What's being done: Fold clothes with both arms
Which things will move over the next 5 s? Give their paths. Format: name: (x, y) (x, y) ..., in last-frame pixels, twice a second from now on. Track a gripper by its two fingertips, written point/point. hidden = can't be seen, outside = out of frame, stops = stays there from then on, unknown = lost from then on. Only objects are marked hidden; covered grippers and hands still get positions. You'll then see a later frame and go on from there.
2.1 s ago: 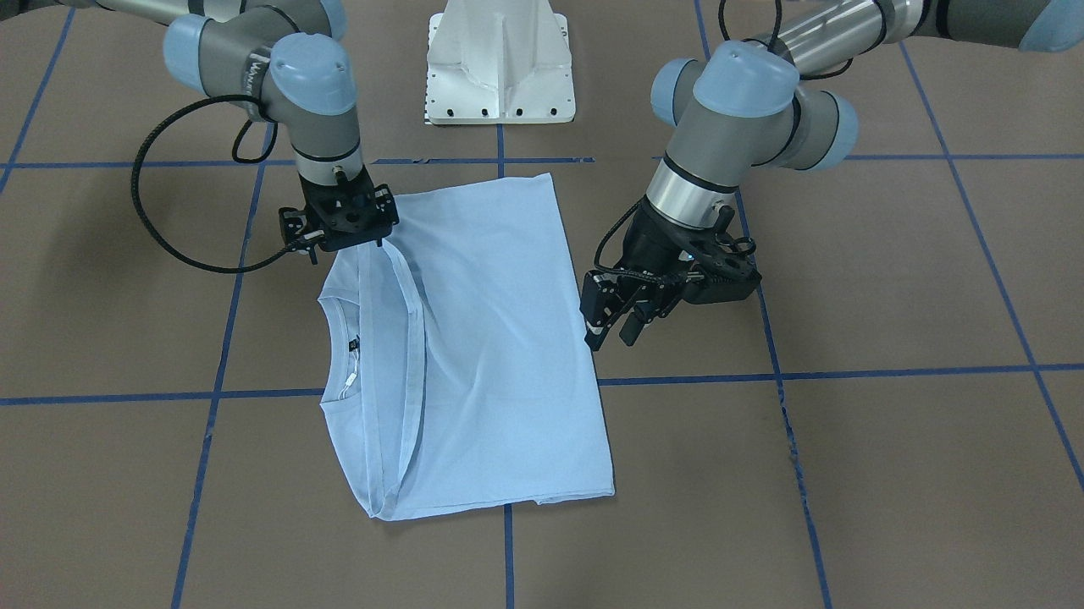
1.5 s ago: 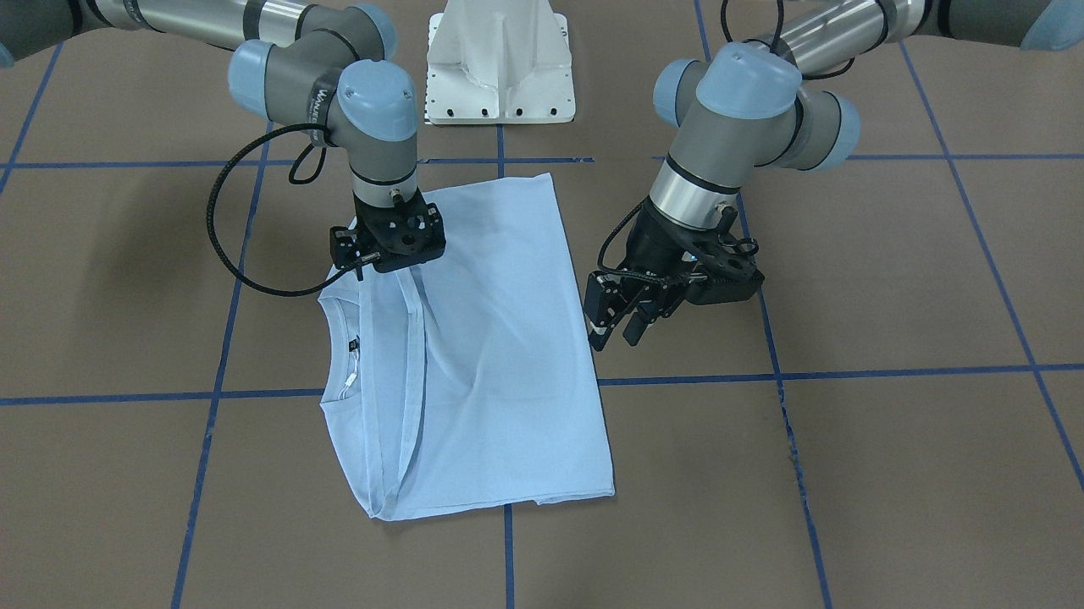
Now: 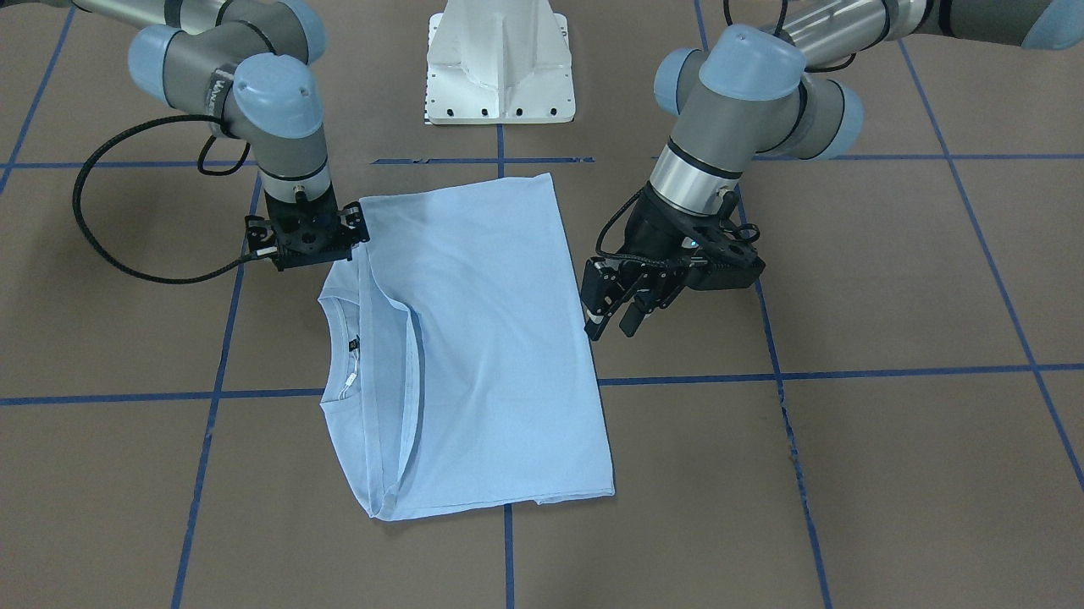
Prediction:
light blue T-shirt: (469, 352) (469, 352) (469, 352) (469, 352) (469, 352) (469, 352) (466, 346) (463, 341) (460, 334) stops
robot's left gripper: (623, 334)/(590, 337) (622, 332)/(589, 335) (623, 333)/(590, 336) (622, 332)/(589, 335) (622, 332)/(590, 335) (623, 333)/(591, 336) (623, 333)/(590, 336) (604, 305)/(573, 308) (572, 206)/(543, 212) (565, 175)/(538, 183) (561, 165)/(535, 173)
robot's right gripper: (354, 253)/(292, 260) (407, 232)/(356, 218) (395, 231)/(358, 213) (377, 234)/(347, 218) (380, 232)/(351, 217) (374, 225)/(360, 218) (371, 219)/(368, 218) (372, 203)/(370, 202) (378, 189)/(376, 188) stops

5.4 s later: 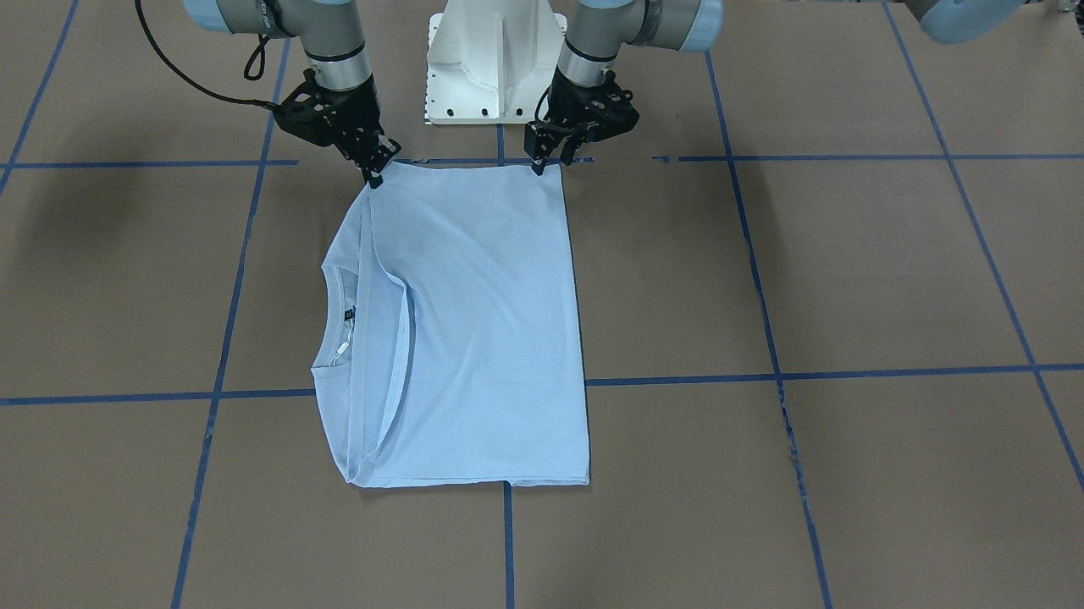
light blue T-shirt: (459, 332) (459, 332) (459, 332) (459, 328) (459, 320) (460, 297) (461, 274) (459, 298) (459, 319) (459, 335) (461, 336)
robot's left gripper: (562, 166)/(536, 175) (563, 169)/(539, 177) (559, 173)/(544, 178) (549, 173)/(548, 173) (558, 139)/(557, 140) (552, 94)/(551, 94) (568, 150)/(567, 151) (580, 211)/(579, 211) (578, 270)/(577, 270) (601, 390)/(599, 391) (658, 406)/(605, 417)
robot's right gripper: (377, 187)/(374, 186) (377, 187)/(374, 186) (377, 187)/(375, 186) (378, 186)/(376, 185) (390, 167)/(387, 166) (384, 122)/(382, 121) (369, 148)/(367, 147) (368, 210)/(365, 209) (367, 266)/(365, 265) (370, 368)/(356, 361) (334, 439)/(282, 424)

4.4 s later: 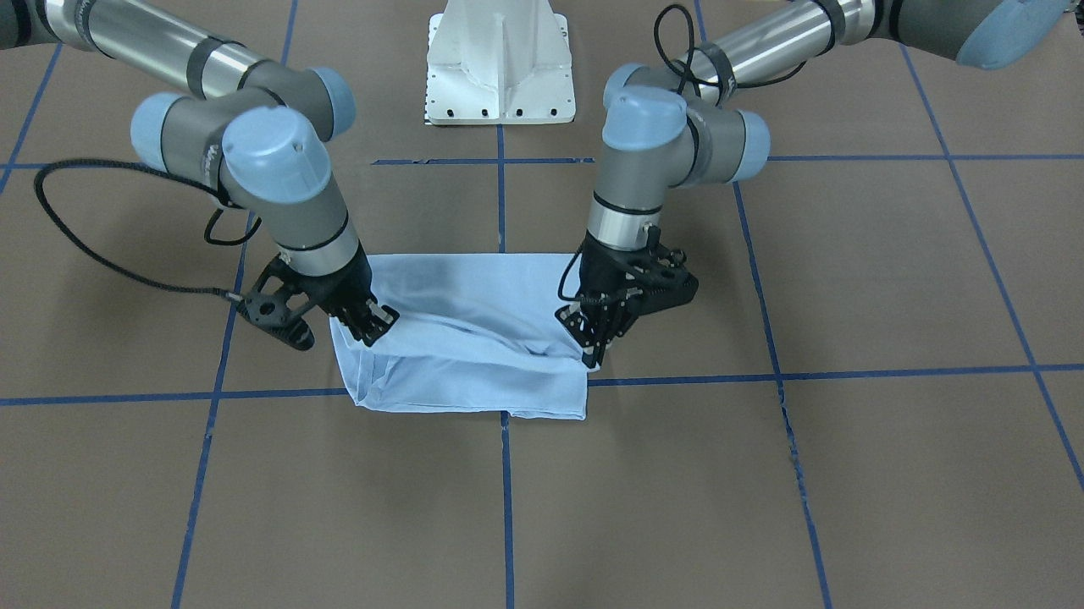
robot's left gripper: (592, 366)/(591, 366) (653, 415)/(605, 426) (693, 360)/(631, 361) (753, 336)/(688, 329) (772, 336)/(707, 328) (775, 339)/(709, 332) (782, 342)/(716, 334) (903, 351)/(830, 335) outside/(1046, 328) outside outside
robot's right gripper: (370, 342)/(363, 338) (335, 437)/(290, 424) (328, 406)/(266, 390) (400, 340)/(378, 336) (410, 353)/(410, 353) (369, 420)/(369, 420) (271, 478)/(271, 478) (95, 457)/(95, 457) outside outside outside

